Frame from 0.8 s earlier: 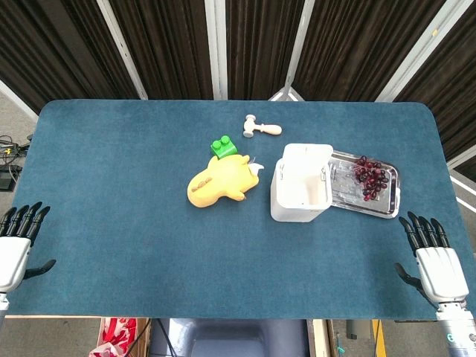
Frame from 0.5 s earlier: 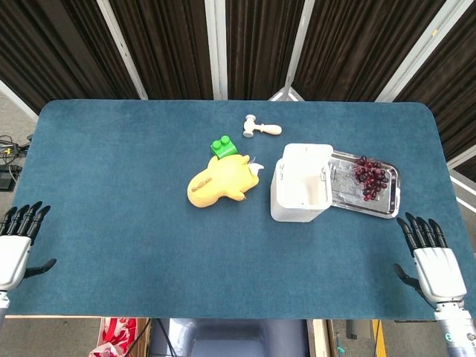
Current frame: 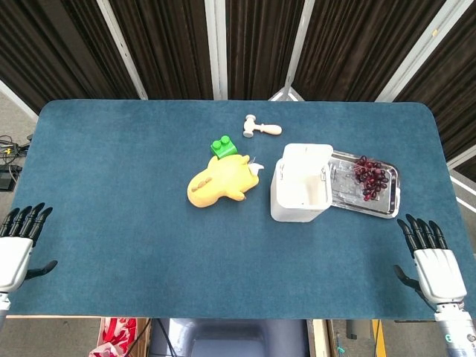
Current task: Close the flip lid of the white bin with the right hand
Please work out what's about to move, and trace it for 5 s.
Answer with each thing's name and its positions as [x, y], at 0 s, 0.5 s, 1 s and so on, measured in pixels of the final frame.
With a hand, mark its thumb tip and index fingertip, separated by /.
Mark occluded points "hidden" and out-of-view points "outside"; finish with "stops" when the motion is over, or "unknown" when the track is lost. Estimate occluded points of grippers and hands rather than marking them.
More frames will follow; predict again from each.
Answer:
white bin flip lid: [306, 158] [306, 158] [306, 158] [306, 158] [306, 158] [303, 160] [301, 164] [302, 174] [303, 181] stops
right robot hand: [395, 266]/[398, 220] [385, 259]/[391, 211] [382, 198]/[379, 164] [355, 178]/[351, 147] [334, 165]/[331, 136] [329, 170]/[321, 145] [323, 183]/[313, 158] [324, 199]/[311, 176] [320, 213]/[307, 190] [318, 213]/[306, 188] [330, 221]/[325, 176]

